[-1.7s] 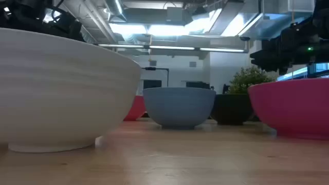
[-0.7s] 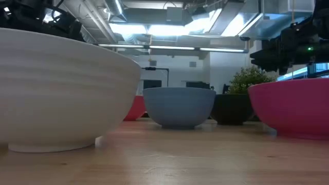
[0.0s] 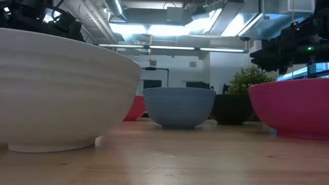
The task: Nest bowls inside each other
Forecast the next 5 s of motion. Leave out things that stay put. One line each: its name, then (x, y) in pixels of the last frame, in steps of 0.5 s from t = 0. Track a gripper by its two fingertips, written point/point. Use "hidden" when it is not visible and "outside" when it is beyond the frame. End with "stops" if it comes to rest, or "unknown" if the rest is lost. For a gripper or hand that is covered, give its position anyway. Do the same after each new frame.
black bowl: (232, 109) (232, 109) (232, 109) (232, 109) (232, 109) (232, 109) (232, 109) (234, 109) (236, 108) (232, 100) (219, 80)
robot's right gripper: (249, 56)/(250, 61) (251, 40)/(252, 45) (251, 40)/(252, 47) (251, 40)/(250, 47) (248, 39)/(247, 45) (241, 70)/(241, 73) (240, 91)/(241, 94) (235, 101)/(235, 103) (235, 102)/(235, 102) (234, 101)/(234, 101) (216, 65)/(216, 65)

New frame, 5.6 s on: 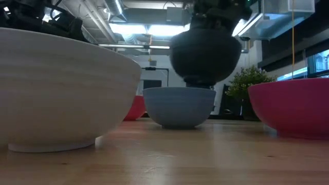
black bowl: (205, 57) (193, 72) (187, 84) (181, 97) (179, 100) stops
robot's left gripper: (97, 53)/(99, 51) (97, 55)/(98, 53) (96, 56)/(98, 54) (96, 56)/(98, 54) (96, 56)/(98, 54) (96, 56)/(98, 54) (96, 56)/(98, 54) (95, 60)/(97, 59) stops
robot's right gripper: (197, 66)/(197, 66) (177, 68)/(177, 68) (174, 83)/(174, 83) (175, 85)/(175, 86) (164, 73)/(164, 74) (156, 60)/(156, 60) (181, 70)/(181, 70) (208, 46)/(208, 47) (246, 56)/(245, 58) (263, 60)/(262, 62) (268, 87)/(267, 89)

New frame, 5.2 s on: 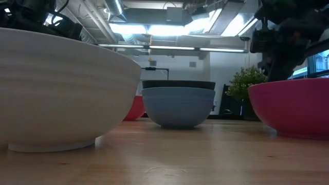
black bowl: (179, 100) (179, 100) (179, 100) (179, 100) (179, 100) (179, 100) (179, 100) (178, 100) (174, 97) (170, 97) (169, 98)
pink bowl: (302, 108) (302, 108) (302, 108) (302, 108) (302, 108) (301, 99) (272, 70) (230, 62) (191, 66) (178, 55) (172, 68)
light blue bowl: (179, 107) (179, 107) (179, 107) (179, 107) (179, 107) (179, 107) (179, 107) (178, 107) (173, 106) (169, 107) (169, 107)
robot's right gripper: (270, 86)/(268, 90) (281, 79)/(274, 89) (289, 86)/(282, 95) (287, 90)/(280, 97) (284, 101)/(280, 105) (281, 105)/(281, 105) (254, 80)/(254, 80) (217, 54)/(217, 54) (185, 69)/(185, 69) (172, 58)/(172, 58) (168, 73)/(168, 73)

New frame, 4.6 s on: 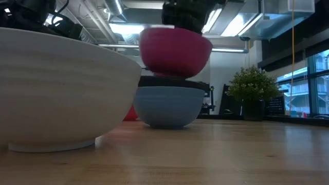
pink bowl: (175, 52) (171, 71) (169, 80) (166, 81) (166, 83) (165, 88) stops
robot's left gripper: (95, 60)/(97, 59) (95, 61)/(96, 60) (94, 64)/(95, 62) (94, 64)/(95, 62) (94, 64)/(95, 62) (94, 64)/(95, 62) (98, 60)/(100, 58) (101, 56)/(102, 54) (101, 56)/(102, 54) (102, 53)/(103, 51) (105, 61)/(106, 58)
robot's right gripper: (172, 61)/(172, 61) (167, 75)/(167, 75) (165, 82)/(165, 82) (163, 83)/(163, 83) (162, 83)/(163, 85) (152, 65)/(153, 69) (155, 45)/(155, 49) (178, 20)/(178, 25) (208, 28)/(208, 34) (223, 52)/(222, 58) (235, 56)/(235, 62)

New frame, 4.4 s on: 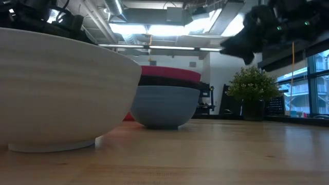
red bowl: (129, 108) (129, 108) (129, 108) (129, 108) (129, 108) (129, 108) (129, 108) (129, 108) (127, 107) (134, 85) (143, 57)
robot's left gripper: (102, 53)/(103, 51) (104, 60)/(105, 57) (111, 61)/(113, 56) (113, 71)/(116, 69) (115, 84)/(118, 81) (113, 86)/(116, 85) (114, 97)/(117, 95) (114, 98)/(116, 97) (114, 98)/(115, 98) (121, 91)/(121, 91) (136, 56)/(136, 56)
robot's right gripper: (219, 45)/(218, 51) (234, 57)/(233, 62) (237, 51)/(236, 57) (237, 51)/(236, 57) (237, 52)/(236, 57) (237, 51)/(236, 57) (235, 37)/(234, 44) (235, 37)/(234, 44) (235, 37)/(234, 44) (235, 38)/(234, 44) (235, 41)/(234, 47)

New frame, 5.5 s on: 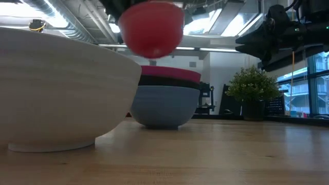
red bowl: (152, 29) (157, 45) (163, 60) (169, 76) stops
robot's left gripper: (148, 40)/(148, 40) (161, 66)/(161, 66) (161, 73)/(162, 71) (168, 68)/(172, 63) (159, 42)/(161, 37) (121, 27)/(123, 23) (97, 36)/(100, 33) (84, 49)/(86, 44) (81, 54)/(83, 48) (81, 54)/(82, 48) (64, 62)/(64, 55)

